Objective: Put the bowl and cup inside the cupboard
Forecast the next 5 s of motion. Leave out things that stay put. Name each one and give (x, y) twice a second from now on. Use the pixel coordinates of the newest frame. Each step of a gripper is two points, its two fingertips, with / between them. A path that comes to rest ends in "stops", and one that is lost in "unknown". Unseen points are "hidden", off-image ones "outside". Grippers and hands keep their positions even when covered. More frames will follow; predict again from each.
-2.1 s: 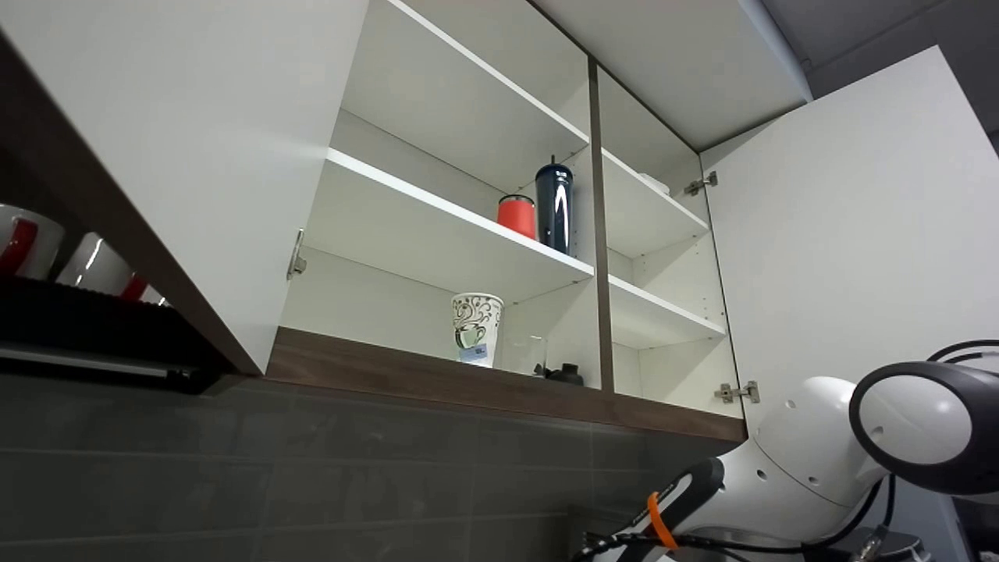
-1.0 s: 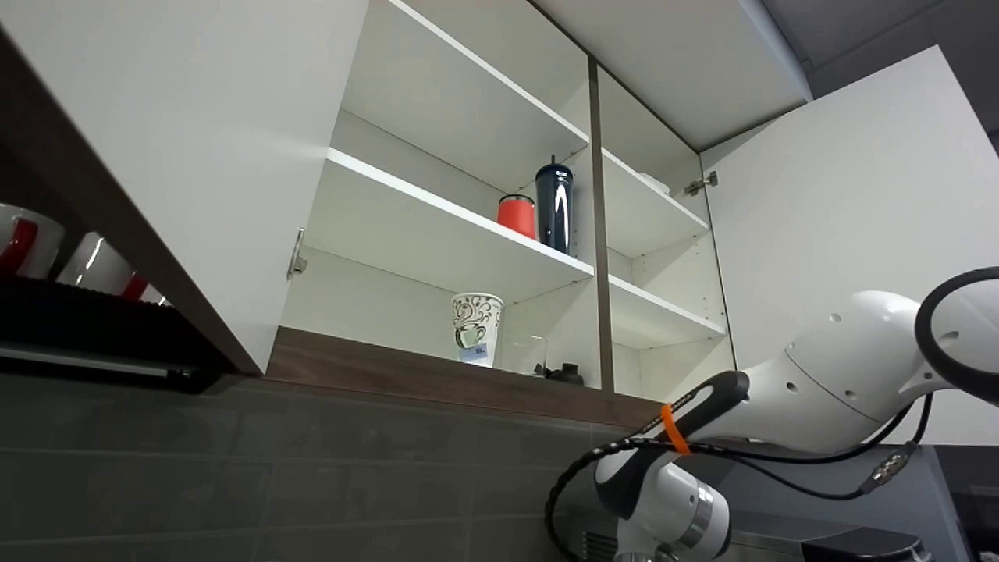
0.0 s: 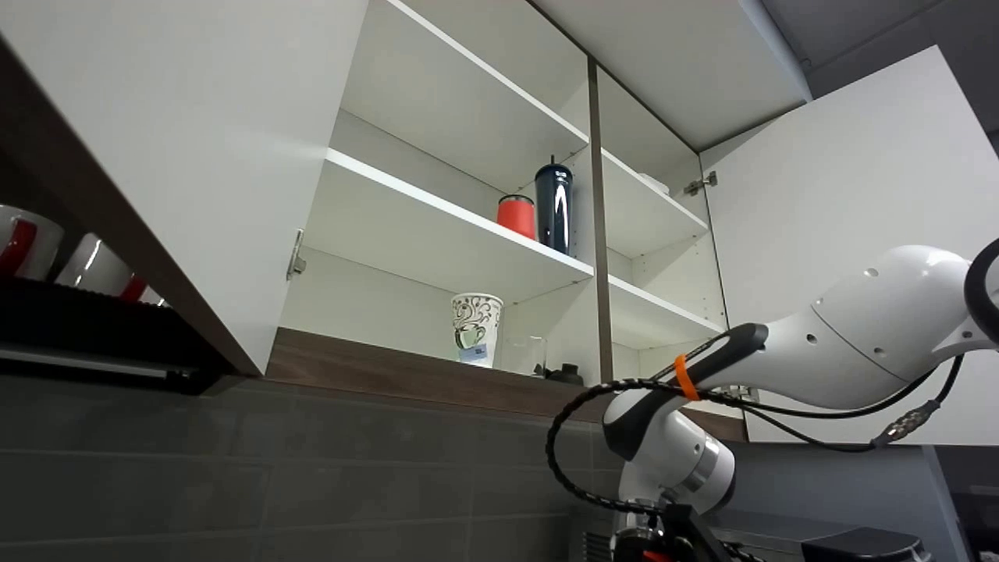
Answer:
white paper bowl with blue-patterned rim: hidden hidden hidden (546, 550) (543, 526) (532, 454) (520, 386) (504, 356) (479, 318) (463, 299) (450, 289)
patterned paper cup: hidden (570, 560) (566, 551) (551, 492) (545, 465) (538, 397) (528, 333) (511, 308) (487, 277) (470, 261) (459, 254)
gripper: outside outside outside outside/(606, 560) (606, 538)/(604, 536) (591, 464)/(589, 462) (578, 423)/(577, 421) (560, 386)/(559, 384) (534, 351)/(533, 350) (514, 326)/(513, 324) (490, 314)/(489, 313)

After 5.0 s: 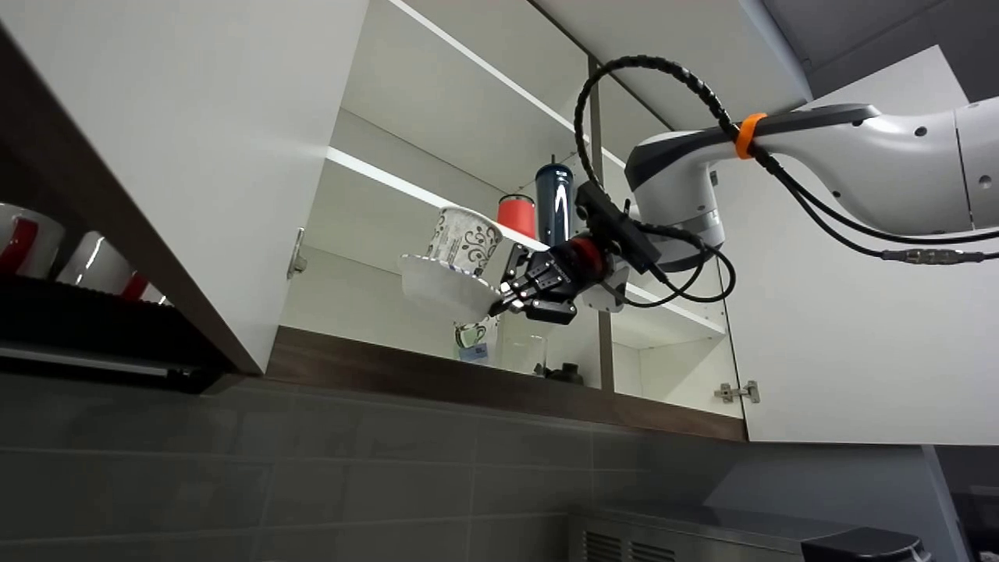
white paper bowl with blue-patterned rim: (450, 289) (433, 299) (404, 318) (381, 322) (354, 331) (351, 331) stops
patterned paper cup: (459, 254) (446, 265) (415, 283) (390, 287) (359, 297) (339, 294) (336, 295) (339, 298) (343, 302) stops
gripper: (490, 314)/(489, 313) (474, 320)/(473, 319) (444, 330)/(443, 329) (411, 332)/(410, 331) (383, 338)/(373, 325) (387, 329)/(365, 296) (387, 332)/(365, 295) (390, 325)/(371, 288) (399, 324)/(384, 288) (440, 304)/(426, 271) (440, 304)/(426, 270)

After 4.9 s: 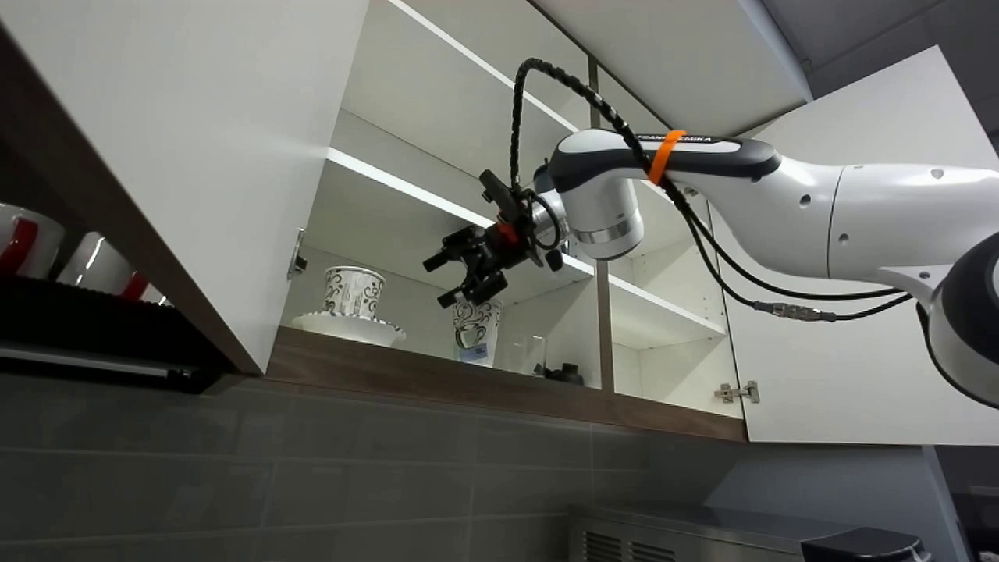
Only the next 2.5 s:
gripper: (440, 304)/(426, 270) (442, 312)/(420, 279) (463, 309)/(428, 277) (481, 322)/(434, 282) (505, 308)/(459, 260) (533, 296)/(491, 248)

